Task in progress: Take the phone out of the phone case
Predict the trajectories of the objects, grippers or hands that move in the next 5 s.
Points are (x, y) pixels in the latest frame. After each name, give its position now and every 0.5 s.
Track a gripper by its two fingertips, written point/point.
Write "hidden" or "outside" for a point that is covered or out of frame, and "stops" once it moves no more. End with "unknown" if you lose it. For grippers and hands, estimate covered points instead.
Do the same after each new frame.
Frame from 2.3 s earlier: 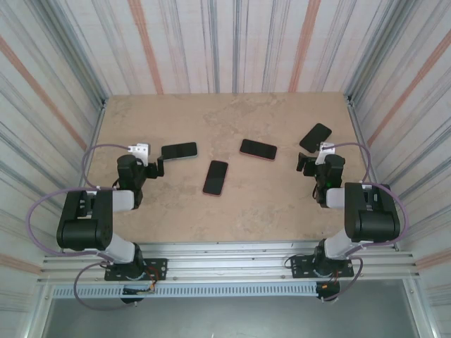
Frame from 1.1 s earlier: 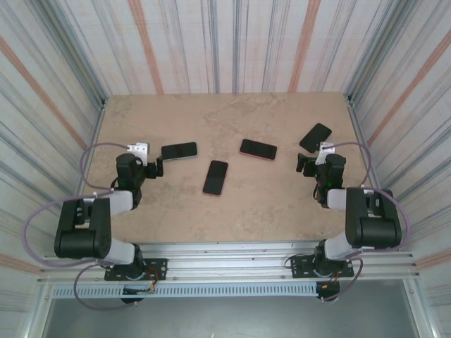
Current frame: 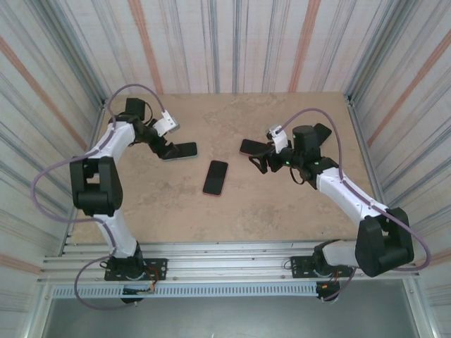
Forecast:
black smartphone: (179, 151) (179, 151) (179, 151) (179, 151) (184, 149) (190, 135) (200, 130) (209, 134) (213, 133) (217, 129) (220, 122)
light blue phone case: (179, 151) (179, 151) (179, 151) (179, 152) (184, 149) (190, 135) (200, 130) (209, 134) (213, 133) (217, 129) (220, 122)
robot's left gripper: (167, 135)/(178, 151) (180, 139)/(185, 157) (179, 144)/(183, 161) (180, 146)/(182, 159) (182, 143)/(186, 157) (182, 127)/(195, 136) (192, 129)/(210, 129) (202, 134)/(219, 131) (205, 134)/(223, 130) (202, 128)/(221, 122) (209, 112)/(220, 105)
robot's right gripper: (250, 158)/(267, 145) (248, 166)/(264, 152) (248, 167)/(264, 154) (248, 169)/(263, 157) (245, 166)/(261, 156) (238, 155)/(253, 149) (222, 149)/(235, 149) (213, 146)/(220, 147) (215, 146)/(216, 146) (217, 144)/(218, 145) (221, 133)/(222, 133)

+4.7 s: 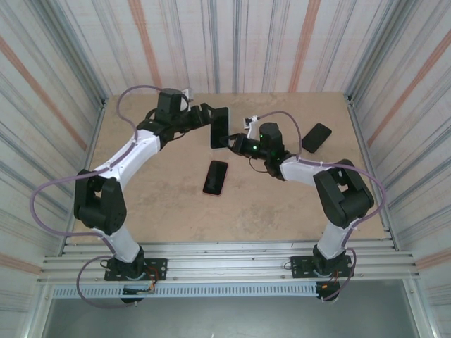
black smartphone: (220, 127) (220, 119) (223, 115) (225, 112) (226, 111) (227, 111) (230, 111) (232, 112) stops
light blue phone case: (220, 127) (220, 119) (223, 115) (225, 112) (226, 111) (227, 111) (230, 111) (232, 112) stops
robot's left gripper: (200, 119)/(216, 112) (215, 109)/(222, 103) (220, 100)/(222, 98) (228, 94)/(228, 93) (225, 97)/(225, 96) (218, 96)/(218, 95) (224, 101)/(224, 99) stops
robot's right gripper: (221, 140)/(221, 140) (221, 132)/(221, 133) (223, 130)/(223, 131) (228, 128)/(228, 129) (238, 135)/(239, 139) (233, 138)/(236, 142) (233, 132)/(234, 135) stops

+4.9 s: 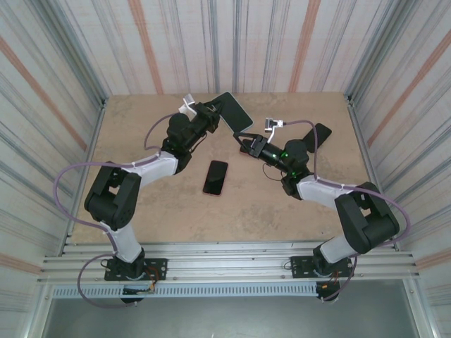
black smartphone: (233, 113) (234, 114) (235, 117) (224, 112) (222, 117) (224, 119) (224, 120) (223, 119) (224, 117) (226, 113) (227, 108)
light blue phone case: (233, 113) (234, 114) (235, 117) (224, 112) (222, 117) (224, 119) (224, 120) (223, 119) (224, 117) (226, 113) (227, 108)
robot's left gripper: (223, 101)/(223, 99) (225, 102)/(225, 100) (229, 102)/(229, 101) (220, 88)/(220, 88) (226, 100)/(226, 101) (230, 102)/(230, 103) (229, 102)/(229, 103) (229, 102)/(229, 103) (230, 100)/(230, 100) (233, 97)/(233, 97) (227, 89)/(227, 88)
robot's right gripper: (235, 134)/(235, 135) (233, 138)/(234, 138) (240, 139)/(242, 138) (240, 145)/(243, 141) (228, 149)/(228, 143) (226, 151)/(226, 148) (225, 149)/(225, 147) (225, 149)/(225, 147) (227, 145)/(227, 143) (227, 132)/(229, 128) (229, 127)/(231, 125)

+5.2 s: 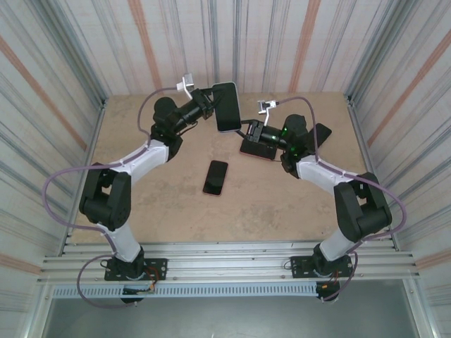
black smartphone: (226, 107) (225, 109) (225, 113) (226, 113) (228, 111) (229, 110) (228, 110) (228, 109) (215, 109) (203, 110) (191, 110)
robot's left gripper: (225, 90)/(225, 89) (222, 93)/(222, 91) (221, 104)/(221, 94) (215, 120)/(217, 106) (220, 136)/(222, 121) (226, 132)/(227, 118) (227, 127)/(226, 115) (226, 124)/(226, 115) (225, 117)/(225, 116) (225, 119)/(224, 117) (190, 121)/(190, 119)

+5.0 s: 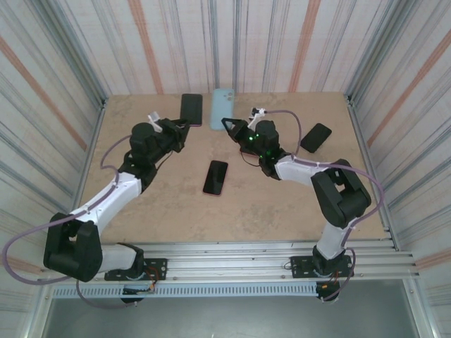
black smartphone: (191, 110) (164, 131) (151, 138) (150, 141) (150, 143) stops
light blue phone case: (222, 109) (196, 121) (180, 129) (176, 134) (174, 139) (169, 141) (167, 142) (167, 143) (168, 145) hidden hidden
robot's left gripper: (190, 120)/(190, 119) (159, 140)/(159, 138) (148, 144)/(148, 143) (149, 147)/(149, 144) (148, 156)/(148, 148) (145, 162)/(146, 150) (144, 164)/(145, 152) (141, 159)/(143, 147) (147, 156)/(149, 143) (148, 151)/(154, 137) (174, 159)/(189, 148)
robot's right gripper: (223, 121)/(224, 122) (197, 133)/(198, 134) (183, 140)/(184, 141) (176, 144)/(177, 145) (177, 147)/(178, 148) (171, 147)/(172, 148) (170, 150)/(172, 152) (166, 147)/(174, 149) (167, 149)/(180, 149) (185, 148)/(204, 148) (215, 168)/(237, 170)

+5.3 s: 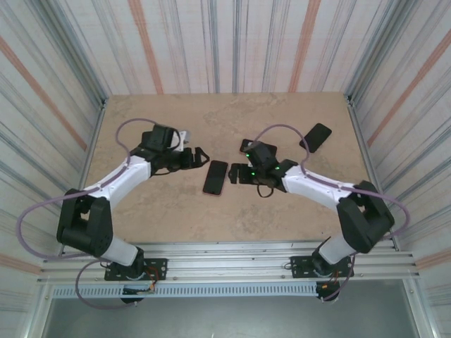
black phone in pink case: (216, 177) (216, 177) (216, 177) (216, 177) (215, 177) (215, 169) (219, 164) (224, 162) (226, 160) (224, 144) (222, 130)
robot's left gripper: (189, 163)/(208, 159) (204, 170)/(225, 175) (206, 175)/(226, 181) (206, 174)/(225, 180) (207, 174)/(224, 178) (206, 169)/(224, 170) (214, 161)/(231, 159) (216, 162)/(233, 158) (215, 153)/(233, 148) (212, 134)/(222, 125) (219, 120)/(222, 114)
robot's right gripper: (230, 175)/(252, 176) (247, 179)/(268, 181) (247, 180)/(267, 182) (247, 181)/(267, 183) (247, 179)/(266, 181) (240, 179)/(254, 184) (228, 175)/(237, 178) (228, 173)/(228, 173) (231, 171)/(232, 171) (228, 155)/(229, 155) (226, 140)/(227, 141)

